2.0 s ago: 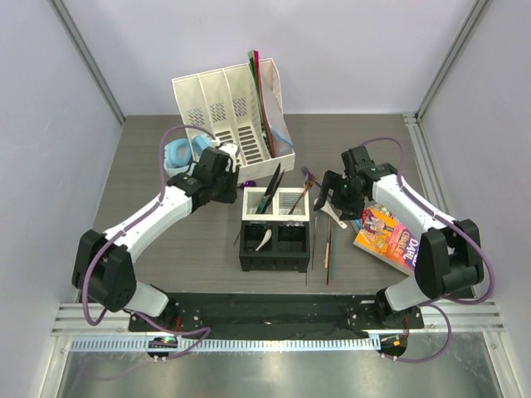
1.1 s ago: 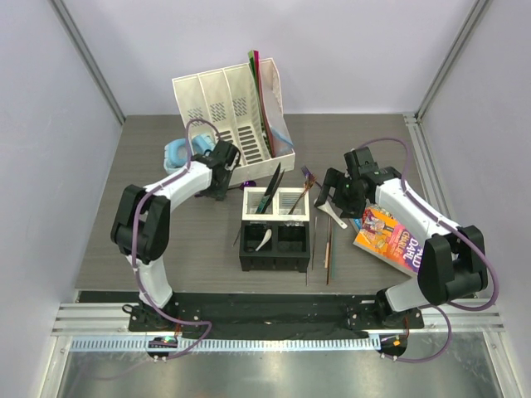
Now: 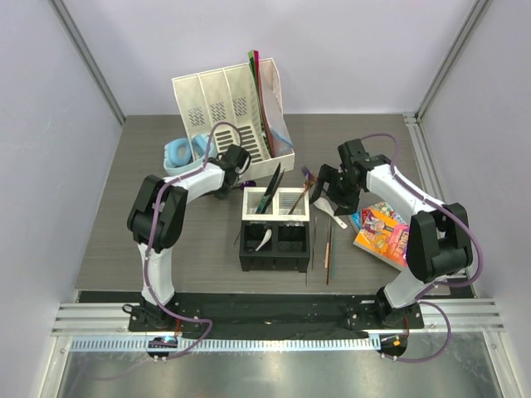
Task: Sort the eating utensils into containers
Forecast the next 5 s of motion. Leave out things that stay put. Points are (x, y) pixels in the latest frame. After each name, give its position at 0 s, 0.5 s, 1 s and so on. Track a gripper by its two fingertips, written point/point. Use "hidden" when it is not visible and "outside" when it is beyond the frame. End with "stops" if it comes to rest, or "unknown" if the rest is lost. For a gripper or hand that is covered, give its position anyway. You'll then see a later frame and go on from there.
robot's left gripper: (210, 191)/(215, 194) (214, 188)/(218, 191) (217, 192)/(220, 195) (217, 194)/(221, 196) (216, 189)/(220, 192) (222, 192)/(224, 195) (219, 188)/(223, 192) (218, 190)/(221, 194) (212, 193)/(215, 197) (206, 191)/(209, 196) (213, 193)/(215, 196)
robot's right gripper: (310, 203)/(334, 214) (309, 198)/(333, 208) (309, 198)/(333, 209) (310, 198)/(334, 209) (311, 201)/(335, 211) (313, 200)/(337, 211) (313, 203)/(336, 214) (313, 205)/(336, 216) (314, 207)/(337, 219) (315, 208)/(338, 219) (317, 214)/(340, 226)

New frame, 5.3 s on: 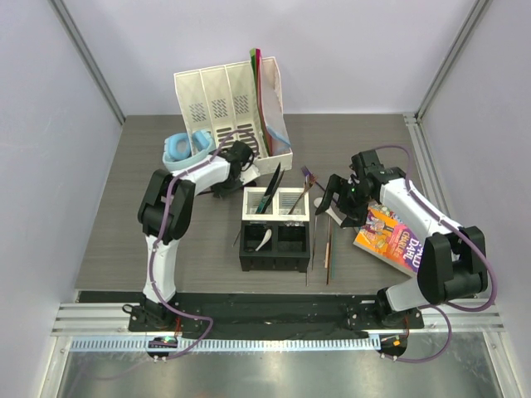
purple metal spoon: (226, 187) (226, 186) (226, 186) (226, 186) (226, 186) (226, 188) (225, 194) (223, 203) (222, 207) stops
robot's left gripper: (213, 191)/(215, 195) (213, 187)/(214, 189) (213, 194)/(214, 196) (233, 191)/(233, 191) (232, 182)/(232, 182) (231, 182)/(231, 182) (223, 200)/(223, 200) (223, 195)/(223, 196) (216, 202)/(221, 207) (222, 205)/(226, 209) (221, 209)/(225, 212)

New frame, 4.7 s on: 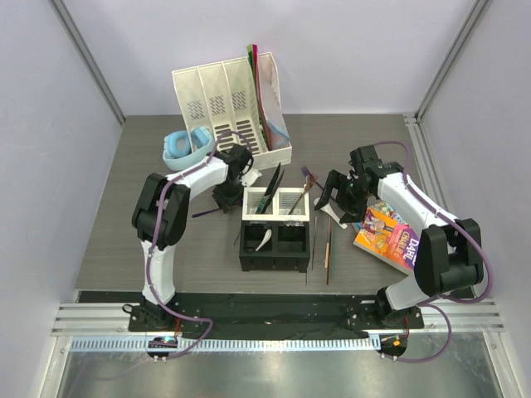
purple metal spoon: (222, 207) (222, 209) (222, 214) (218, 216) (222, 193) (244, 179) (257, 162) (267, 176) (268, 205) (265, 212) (263, 219)
robot's left gripper: (222, 208)/(226, 211) (223, 210)/(225, 212) (225, 212)/(225, 212) (217, 217)/(217, 217) (222, 195)/(222, 195) (245, 182)/(245, 182) (258, 165)/(258, 165) (268, 180)/(268, 180) (268, 216)/(268, 216) (264, 216)/(264, 216) (259, 219)/(261, 220)
robot's right gripper: (317, 209)/(340, 221) (317, 207)/(340, 220) (317, 207)/(340, 220) (313, 201)/(335, 213) (312, 196)/(333, 210) (312, 187)/(331, 205) (312, 185)/(330, 203) (315, 182)/(332, 201) (316, 189)/(333, 208) (317, 193)/(334, 212) (317, 194)/(335, 212)

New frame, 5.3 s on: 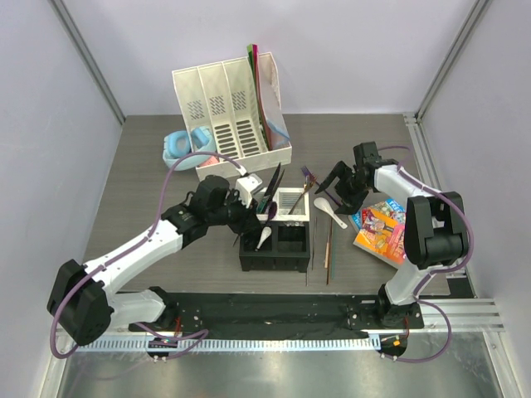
robot's left gripper: (257, 220)/(260, 223) (244, 202)/(252, 208) (228, 189)/(239, 192) (233, 197)/(243, 197) (231, 199)/(240, 199) (231, 207)/(241, 207) (235, 201)/(244, 200) (243, 198)/(250, 198) (213, 187)/(222, 186) (211, 181)/(220, 180) (211, 182)/(219, 180)
robot's right gripper: (317, 193)/(335, 212) (317, 190)/(335, 208) (327, 188)/(346, 206) (335, 190)/(353, 208) (330, 192)/(349, 206) (303, 193)/(325, 204) (340, 180)/(364, 191) (330, 197)/(356, 198) (322, 209)/(346, 207) (318, 213)/(338, 211) (321, 215)/(331, 214)

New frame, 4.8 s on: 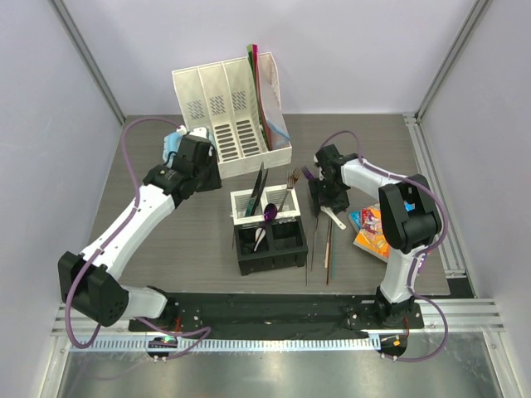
white ceramic soup spoon: (329, 212) (324, 212) (325, 206) (328, 193) (305, 193) (274, 200) (255, 217) (254, 224) (250, 233) (247, 240) (247, 240)
robot's left gripper: (211, 181)/(219, 180) (210, 183)/(219, 182) (210, 187)/(219, 186) (206, 189)/(215, 188) (199, 188)/(208, 186) (195, 187)/(204, 185) (195, 194)/(204, 192) (196, 197)/(205, 195) (196, 197)/(205, 195) (202, 200)/(211, 198) (223, 198)/(231, 197)
robot's right gripper: (317, 215)/(334, 213) (325, 213)/(326, 213) (327, 210)/(327, 210) (330, 191)/(330, 191) (307, 184)/(307, 184) (276, 201)/(276, 201) (257, 220)/(257, 220) (257, 228)/(257, 228) (253, 233)/(260, 225) (270, 203)/(285, 195) (325, 168)/(344, 167)

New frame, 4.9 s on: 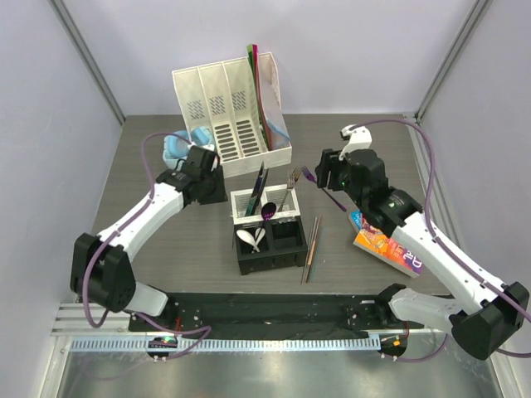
purple metal fork: (324, 188) (324, 188) (324, 188) (324, 188) (321, 189) (327, 189) (315, 158) (287, 160) (277, 165) (277, 176) (275, 187)
robot's left gripper: (218, 199)/(226, 198) (223, 186)/(231, 185) (219, 182)/(228, 181) (216, 184)/(225, 183) (214, 185)/(222, 184) (211, 187)/(220, 186) (211, 191)/(220, 190) stops
robot's right gripper: (317, 169)/(337, 167) (323, 180)/(343, 180) (308, 184)/(327, 182) (311, 185)/(325, 184) (320, 186)/(320, 186) (327, 197)/(327, 197) (317, 149)/(317, 149) (287, 150)/(287, 150) (275, 160)/(275, 160) (276, 174)/(276, 174) (274, 181)/(282, 179)

